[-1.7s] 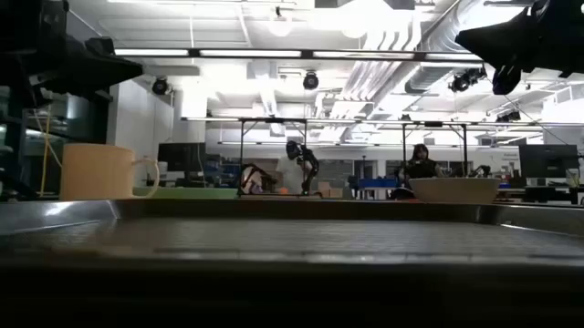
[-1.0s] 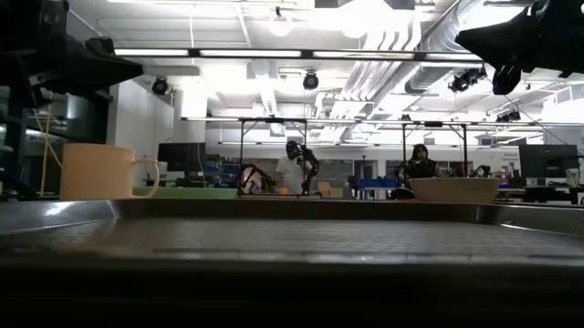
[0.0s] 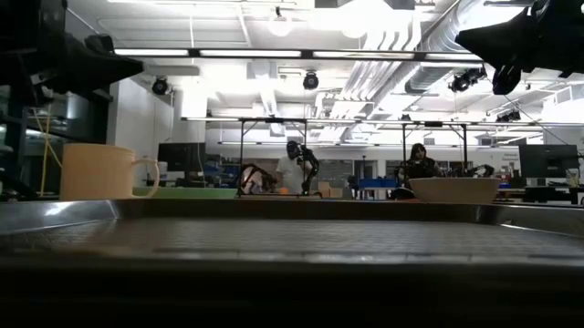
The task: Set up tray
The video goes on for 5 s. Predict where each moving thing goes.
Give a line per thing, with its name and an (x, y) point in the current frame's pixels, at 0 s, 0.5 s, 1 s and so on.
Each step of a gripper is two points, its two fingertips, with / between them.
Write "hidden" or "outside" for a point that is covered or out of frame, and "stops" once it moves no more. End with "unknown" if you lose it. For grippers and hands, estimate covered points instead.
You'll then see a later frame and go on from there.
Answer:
robot's left gripper: (144, 70)/(142, 71) (147, 71)/(145, 71) (153, 66)/(152, 64) (151, 36)/(151, 35) (123, 21)/(123, 20) (122, 18)/(122, 17) (122, 14)/(121, 13) (120, 20)/(119, 19) (119, 25)/(118, 24) stops
robot's right gripper: (458, 37)/(458, 37) (458, 37)/(458, 37) (458, 36)/(458, 36) (466, 14)/(466, 14) outside outside (211, 45)/(217, 59) (160, 110)/(170, 118) (150, 137)/(160, 143) (138, 149)/(150, 155) (135, 162)/(148, 166)

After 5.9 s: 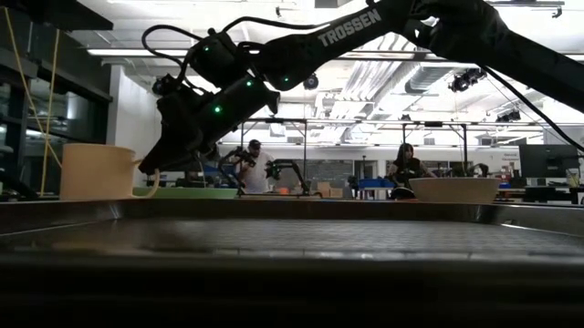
peach mug: (103, 173) (104, 171) (117, 158) (180, 120) (247, 75) (328, 31) (369, 84) (411, 137) (431, 162) (436, 170) (444, 173)
robot's right gripper: (141, 164)/(146, 166) (144, 165)/(146, 166) (146, 139)/(148, 139) (215, 103)/(217, 103) (279, 56)/(281, 58) (374, 21)/(374, 24) (439, 87)/(438, 89) (467, 134)/(466, 135) (472, 137)/(472, 138) (477, 148)/(477, 149) (499, 162)/(498, 163)

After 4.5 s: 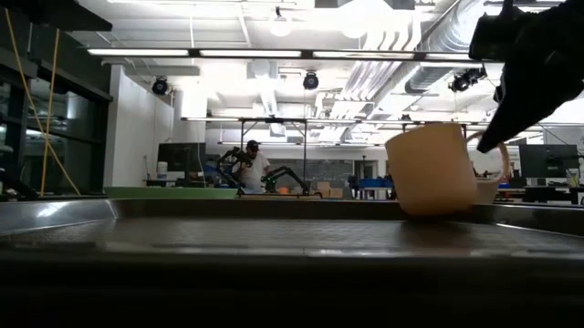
peach mug: (436, 170) (444, 173) (452, 176) (460, 179) stops
robot's left gripper: (115, 32)/(114, 31) (115, 33)/(114, 32) (115, 33)/(114, 32) (115, 34)/(114, 33) (128, 56)/(127, 56) (143, 93)/(136, 98) (151, 111)/(137, 106) (172, 150)/(156, 146) (197, 154)/(192, 156) (177, 187)/(180, 188) (173, 195)/(174, 198)
robot's right gripper: (477, 148)/(477, 149) (499, 162)/(498, 163) (508, 154)/(503, 160) (453, 55)/(453, 69) outside/(413, 8) outside/(414, 6) outside/(416, 4) stops

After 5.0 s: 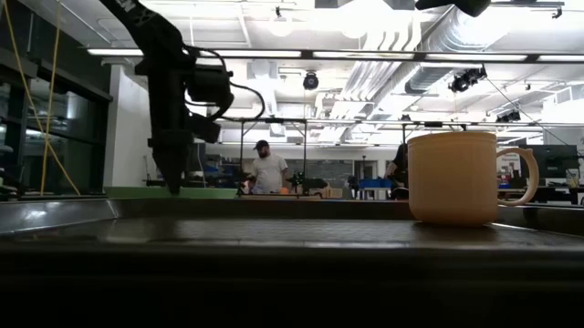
green plate: (171, 194) (170, 194) (170, 188) (194, 133) (235, 57) (272, 20) (379, 18) (407, 68) (431, 114) (445, 145) (458, 177)
robot's left gripper: (173, 195)/(174, 198) (170, 210)/(169, 214) (165, 207)/(165, 207) (174, 131)/(174, 131) (187, 24)/(186, 24) (164, 20)/(163, 20) (200, 17)/(197, 18) (179, 76)/(175, 77) (258, 152)/(255, 153) (264, 178)/(257, 180) (333, 143)/(262, 170)
robot's right gripper: outside/(416, 2) outside outside outside outside/(415, 8) (416, 3)/(426, 20) outside/(437, 12) stops

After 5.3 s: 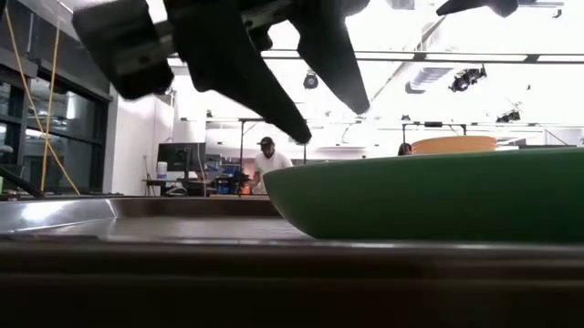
robot's left gripper: (360, 111)/(301, 141) outside (300, 3)/(297, 3) (271, 9)/(267, 9) (246, 32)/(241, 30) (243, 41)/(238, 39) stops
robot's right gripper: outside/(436, 10) outside/(430, 8) outside (408, 58)/(420, 63) (415, 132)/(430, 133) (413, 175)/(430, 175) (421, 191)/(437, 190) (425, 194)/(438, 193) (433, 194)/(436, 194) (437, 171)/(437, 171) (407, 73)/(407, 73)

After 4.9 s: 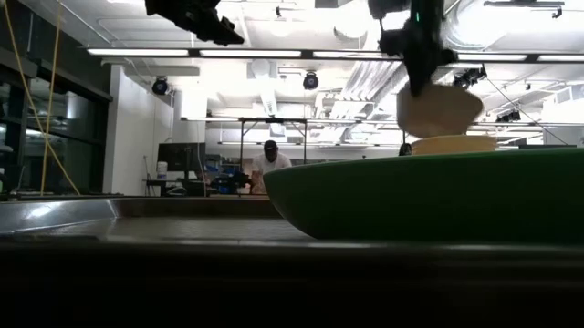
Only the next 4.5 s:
beige bowl: (438, 111) (410, 32) (430, 4) (477, 22) (513, 74) (537, 97) (528, 106) (525, 123) stops
robot's left gripper: (244, 43)/(239, 41) (247, 43)/(243, 41) (248, 46)/(245, 43) (248, 50)/(247, 46) (248, 50)/(247, 47) (248, 50)/(247, 47) (248, 50)/(247, 47) (248, 50)/(246, 47) (247, 51)/(246, 48) (238, 61)/(236, 58)
robot's right gripper: (415, 95)/(415, 95) outside outside outside outside (566, 58)/(567, 58) outside outside outside (382, 31)/(390, 39)

